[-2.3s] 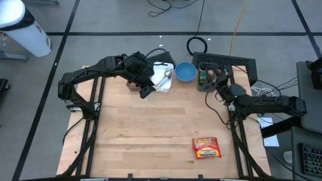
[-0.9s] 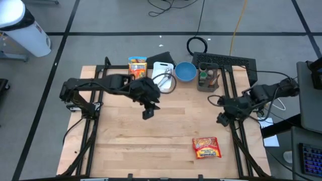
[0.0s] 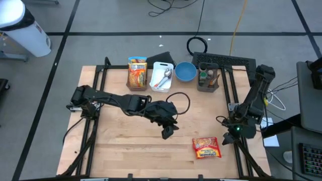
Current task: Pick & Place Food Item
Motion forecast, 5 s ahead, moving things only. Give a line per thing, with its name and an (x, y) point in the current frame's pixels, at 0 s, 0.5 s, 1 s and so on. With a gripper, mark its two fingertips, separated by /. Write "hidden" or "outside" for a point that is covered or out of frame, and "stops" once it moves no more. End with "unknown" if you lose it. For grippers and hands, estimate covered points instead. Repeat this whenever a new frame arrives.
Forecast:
red instant noodle packet: (207, 148) (207, 148) (207, 148) (207, 148) (207, 148) (208, 148) (207, 144) (202, 140) (194, 137) (186, 134) (183, 133)
robot's left gripper: (178, 123)/(179, 129) (179, 122)/(181, 128) (180, 121)/(182, 126) (180, 119)/(182, 124) (182, 117)/(184, 122) (182, 116)/(184, 121) (182, 113)/(185, 119) (186, 111)/(187, 116) (186, 110)/(186, 115) (185, 115)/(184, 119) (184, 118)/(183, 123)
robot's right gripper: (223, 144)/(226, 142) (218, 145)/(220, 144) (218, 146)/(221, 144) (217, 146)/(220, 143) (215, 146)/(217, 144) (217, 147)/(217, 147) (211, 145)/(211, 145) (209, 135)/(209, 135) (197, 133)/(197, 133) (191, 129)/(191, 129) (185, 132)/(185, 132)

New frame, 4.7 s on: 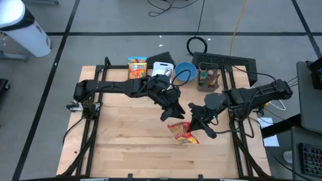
red instant noodle packet: (183, 133) (182, 133) (182, 133) (181, 132) (181, 132) (181, 130) (180, 123) (177, 112) (176, 108) (176, 108) (180, 113)
robot's left gripper: (185, 115)/(184, 119) (185, 121)/(183, 125) (186, 123)/(184, 127) (186, 124)/(185, 126) (185, 126)/(185, 126) (184, 125)/(184, 125) (185, 120)/(185, 120) (180, 105)/(180, 105) (181, 100)/(181, 100) stops
robot's right gripper: (188, 131)/(188, 131) (185, 131)/(185, 131) (184, 130)/(184, 130) (184, 130)/(184, 130) (185, 130)/(185, 130) (185, 131)/(185, 129) (186, 131)/(184, 125) (188, 118)/(187, 112) (187, 115)/(187, 110) (188, 113)/(188, 112) (188, 113)/(188, 113)

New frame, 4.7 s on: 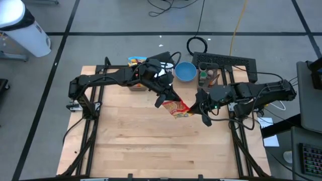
red instant noodle packet: (177, 109) (181, 115) (186, 122) (185, 126) (183, 124) (181, 124) (180, 125) (180, 125) (179, 124) (174, 114) (165, 98)
robot's left gripper: (181, 100)/(181, 100) (182, 97)/(181, 100) (182, 99)/(181, 105) (182, 105)/(180, 112) (182, 111)/(179, 118) (182, 112)/(180, 118) (182, 111)/(180, 117) (181, 114)/(180, 116) (181, 115)/(181, 116) (181, 114)/(181, 114) (176, 106)/(176, 106)
robot's right gripper: (188, 113)/(188, 112) (188, 114)/(188, 114) (191, 122)/(191, 122) (190, 127)/(190, 127) (187, 123)/(187, 123) (186, 124)/(186, 124) (184, 124)/(184, 124) (184, 123)/(184, 123) (184, 123)/(184, 123) (184, 121)/(182, 120) (185, 108)/(182, 103)

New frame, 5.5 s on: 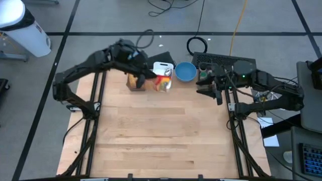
red instant noodle packet: (157, 83) (144, 78) (136, 75) (135, 75) (135, 76) (136, 77) (137, 80) stops
robot's left gripper: (158, 77)/(159, 77) (141, 66)/(141, 66) (135, 67)/(135, 67) (133, 68)/(133, 68) (132, 66)/(132, 66) (134, 69)/(134, 69) (137, 74)/(137, 74) (138, 76)/(138, 76) (138, 74)/(138, 74) (135, 67)/(136, 69) (124, 53)/(125, 55)
robot's right gripper: (196, 91)/(196, 85) (188, 91)/(189, 86) (187, 82)/(189, 77) (186, 78)/(189, 74) (185, 78)/(187, 74) (184, 78)/(187, 75) (184, 78)/(187, 75) (184, 78)/(187, 75) (184, 79)/(187, 75) (184, 79)/(187, 75) (187, 75)/(190, 71)

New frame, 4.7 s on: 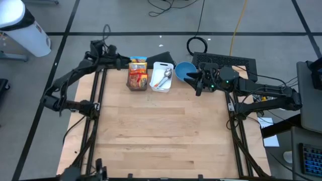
robot's left gripper: (131, 60)/(132, 62) (120, 57)/(121, 59) (113, 72)/(113, 72) (107, 79)/(107, 79) (106, 77)/(106, 77) (117, 82)/(117, 82) (122, 87)/(123, 88) (124, 91)/(125, 91) (126, 94)/(126, 94) (128, 97)/(128, 97) (126, 97)/(126, 97)
robot's right gripper: (184, 79)/(187, 75) (193, 72)/(195, 69) (215, 66)/(215, 66) (211, 72)/(211, 72) (211, 75)/(211, 75) (211, 75)/(211, 75) (209, 79)/(209, 79) (203, 93)/(203, 93) (203, 98)/(203, 98) stops

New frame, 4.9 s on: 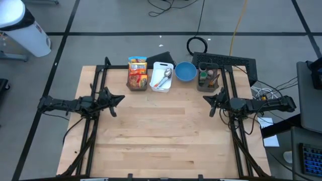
robot's left gripper: (126, 97)/(126, 97) (125, 99)/(125, 100) (123, 97)/(123, 98) (123, 97)/(123, 98) (124, 99)/(124, 100) (125, 104)/(125, 106) (126, 108)/(126, 110) stops
robot's right gripper: (203, 98)/(203, 98) (203, 101)/(203, 101) (205, 99)/(205, 99) (204, 99)/(204, 99) (200, 109)/(200, 109) stops

